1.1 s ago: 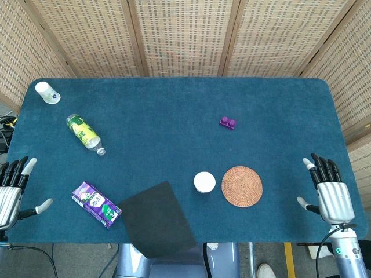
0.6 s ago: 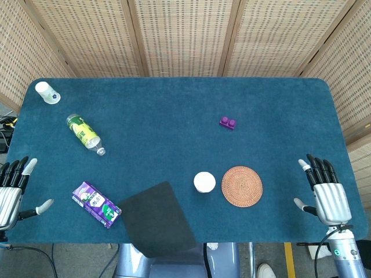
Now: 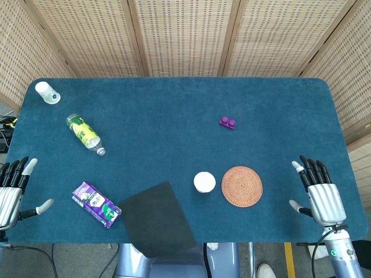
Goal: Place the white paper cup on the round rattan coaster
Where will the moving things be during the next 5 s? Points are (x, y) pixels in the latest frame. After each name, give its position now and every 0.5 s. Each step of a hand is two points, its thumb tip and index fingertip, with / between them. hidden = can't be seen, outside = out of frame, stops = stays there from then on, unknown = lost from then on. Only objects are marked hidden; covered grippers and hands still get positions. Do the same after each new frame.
white paper cup: (205, 182) (205, 182) (205, 182) (205, 182) (205, 182) (205, 182) (207, 188) (229, 180) (245, 184) (242, 186) (244, 183)
right robot hand: (290, 201)/(293, 162) (256, 200)/(249, 168) (223, 205)/(210, 175) (212, 205)/(198, 177) (211, 200)/(196, 172) (212, 197)/(198, 171) (214, 198)/(202, 176) (238, 190)/(226, 169) (253, 193)/(242, 173) (249, 195)/(238, 173) (252, 193)/(239, 161)

